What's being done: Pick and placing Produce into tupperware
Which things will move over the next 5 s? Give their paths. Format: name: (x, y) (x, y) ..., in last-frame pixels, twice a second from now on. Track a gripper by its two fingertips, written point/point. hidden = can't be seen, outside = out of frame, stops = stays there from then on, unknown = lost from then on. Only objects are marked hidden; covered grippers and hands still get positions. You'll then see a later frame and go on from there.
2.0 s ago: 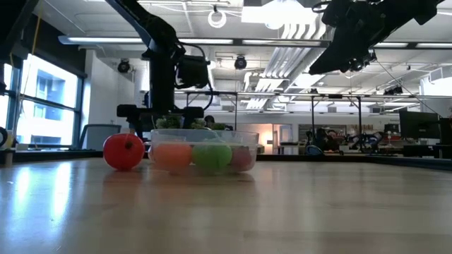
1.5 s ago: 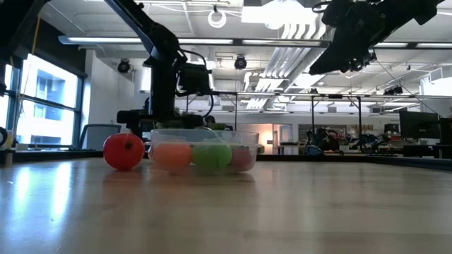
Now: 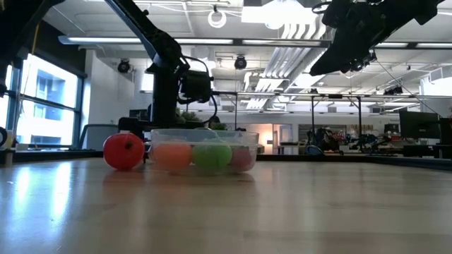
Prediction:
orange peach: hidden hidden hidden hidden hidden (169, 121) (169, 121) (170, 121) (169, 127) (169, 132) (169, 135)
robot's left gripper: (146, 160)/(175, 160) (150, 160)/(170, 160) (150, 160)/(169, 160) (150, 160)/(169, 160) (152, 154)/(172, 154) (163, 122)/(184, 118) (168, 110)/(191, 103) (167, 133)/(189, 130) (172, 134)/(186, 134) (174, 144)/(183, 146) (174, 143)/(183, 146)

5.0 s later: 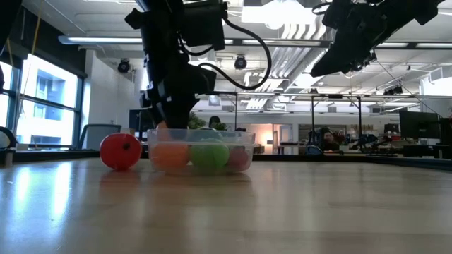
orange peach: (169, 135) (168, 148) stops
robot's left gripper: (174, 143)/(183, 146) (173, 143)/(183, 146) (171, 113)/(186, 114) (131, 82)/(158, 89) (124, 115)/(153, 118) (111, 146)/(145, 149) (111, 156)/(143, 160) (116, 159)/(138, 162) (124, 160)/(134, 162) (124, 160)/(134, 162) (121, 153)/(132, 155)

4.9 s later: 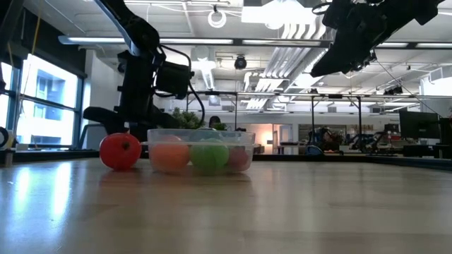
small red strawberry: hidden (148, 113) (177, 81) (170, 105) (171, 114) (172, 122) (174, 130) (179, 137) stops
robot's left gripper: (121, 159)/(131, 160) (145, 113)/(155, 112) (177, 87)/(186, 83) (169, 115)/(178, 114) (172, 128)/(182, 127) (176, 131)/(186, 130) (174, 133)/(185, 133) (172, 133)/(186, 133) (168, 131)/(181, 131) (154, 101)/(168, 102) (117, 65)/(132, 66)

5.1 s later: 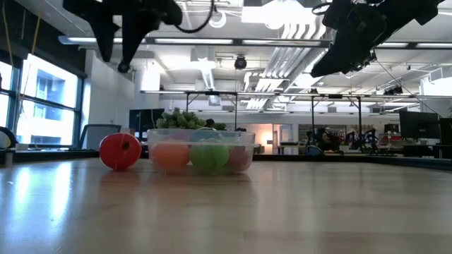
orange peach: (169, 152) (169, 152) (169, 152) (169, 152) (169, 152) (172, 152) (178, 152) stops
small red strawberry: (182, 139) (182, 139) (182, 139) (182, 139) (182, 139) (184, 139) (189, 139) stops
clear plastic tupperware: (201, 152) (201, 152) (201, 152) (201, 152) (201, 152) (204, 152) (210, 152) stops
robot's left gripper: (109, 63)/(126, 64) (103, 98)/(130, 100) (102, 119)/(140, 119) (95, 131)/(142, 129) (93, 145)/(145, 142) (90, 151)/(144, 148) (94, 159)/(147, 157) (95, 159)/(148, 156) (95, 164)/(147, 163) (95, 164)/(147, 163) (101, 164)/(141, 163)

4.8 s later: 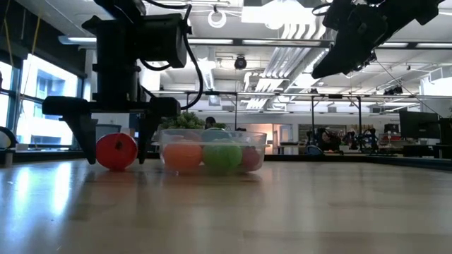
red apple: (117, 151) (115, 151) (115, 151) (115, 150) (115, 148) (133, 109) (171, 75) (210, 93) (227, 115) (235, 128) (236, 129)
robot's left gripper: (99, 164)/(143, 163) (103, 164)/(138, 163) (103, 164)/(138, 163) (102, 164)/(138, 163) (103, 164)/(138, 163) (108, 132)/(143, 129) (162, 83)/(193, 72) (211, 105)/(240, 93) (225, 127)/(257, 117) (217, 131)/(253, 122) (209, 118)/(249, 107)

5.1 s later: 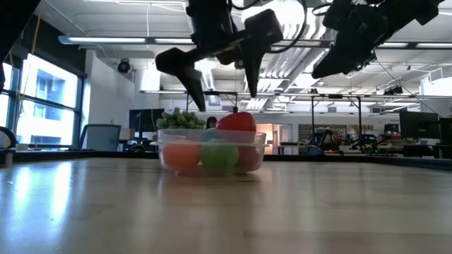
robot's left gripper: (206, 111)/(252, 99) (147, 87)/(197, 93) (88, 68)/(140, 79) outside/(52, 112) outside/(4, 142) outside outside outside outside outside outside

